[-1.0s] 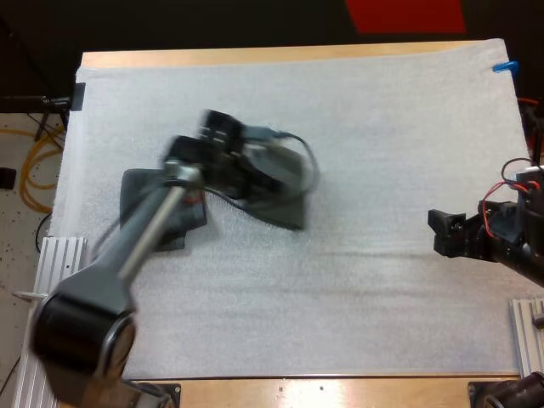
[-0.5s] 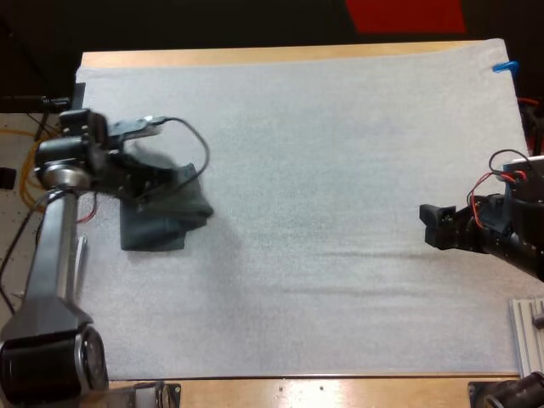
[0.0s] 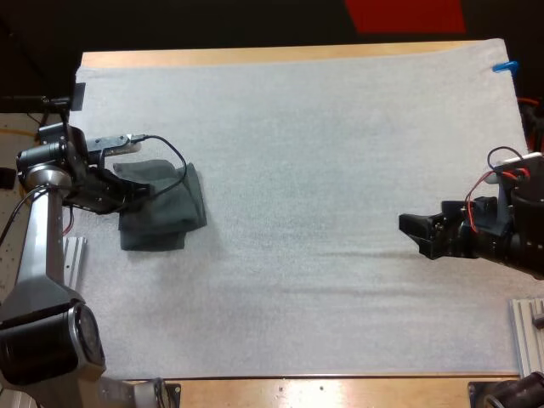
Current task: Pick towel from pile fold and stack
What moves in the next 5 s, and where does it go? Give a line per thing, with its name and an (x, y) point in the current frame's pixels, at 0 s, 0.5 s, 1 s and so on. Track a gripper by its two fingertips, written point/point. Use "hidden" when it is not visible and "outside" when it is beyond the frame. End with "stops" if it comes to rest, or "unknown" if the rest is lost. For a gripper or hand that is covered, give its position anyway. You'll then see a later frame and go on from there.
robot's left gripper: (131, 196)/(140, 193) (76, 170)/(108, 164) (100, 154)/(137, 154) (110, 214)/(146, 216) (78, 260)/(121, 265) (69, 340)/(113, 343) (82, 354)/(123, 357) (106, 296)/(142, 297) (113, 295)/(148, 295) stops
robot's right gripper: (404, 223)/(443, 197) (391, 228)/(425, 199) (419, 205)/(463, 180) (508, 189)/outside (531, 255)/outside (537, 336)/outside (536, 334)/outside (519, 306)/outside (500, 300)/outside (499, 295)/outside (499, 295)/outside

